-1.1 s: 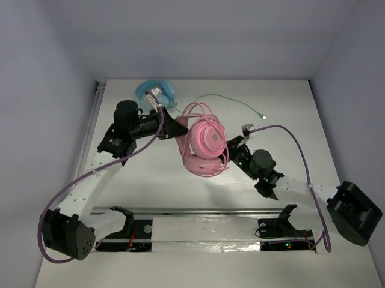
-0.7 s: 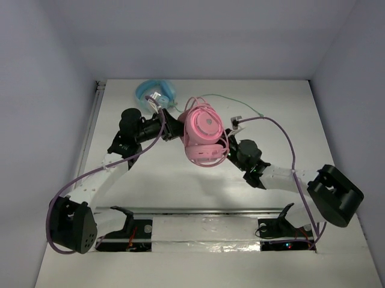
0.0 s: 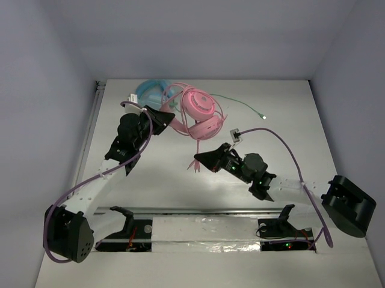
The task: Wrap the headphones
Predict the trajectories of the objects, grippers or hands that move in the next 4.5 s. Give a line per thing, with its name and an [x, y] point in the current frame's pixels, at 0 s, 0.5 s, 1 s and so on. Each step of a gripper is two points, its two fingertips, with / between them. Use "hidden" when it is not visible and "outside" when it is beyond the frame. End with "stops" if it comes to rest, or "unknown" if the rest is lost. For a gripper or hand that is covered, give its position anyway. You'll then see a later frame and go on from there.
pink headphones with cable: [196, 113] [200, 123] [204, 129] [198, 132] [194, 131] [190, 128] [205, 158] [213, 172] [208, 156] [206, 153]
robot's left gripper: [172, 115]/[173, 113] [177, 126]/[179, 125] [180, 139]/[182, 138] [173, 146]/[175, 145] [169, 145]/[171, 144] [170, 146]/[172, 145] [181, 161]/[184, 160] [190, 167]/[193, 167] [183, 156]/[188, 155] [168, 140]/[187, 134]
robot's right gripper: [194, 156]/[194, 156] [188, 159]/[188, 159] [196, 153]/[196, 153] [192, 152]/[192, 153] [187, 142]/[186, 145] [179, 135]/[179, 143] [170, 133]/[174, 146] [178, 128]/[183, 138] [209, 120]/[210, 121] [250, 115]/[262, 123]

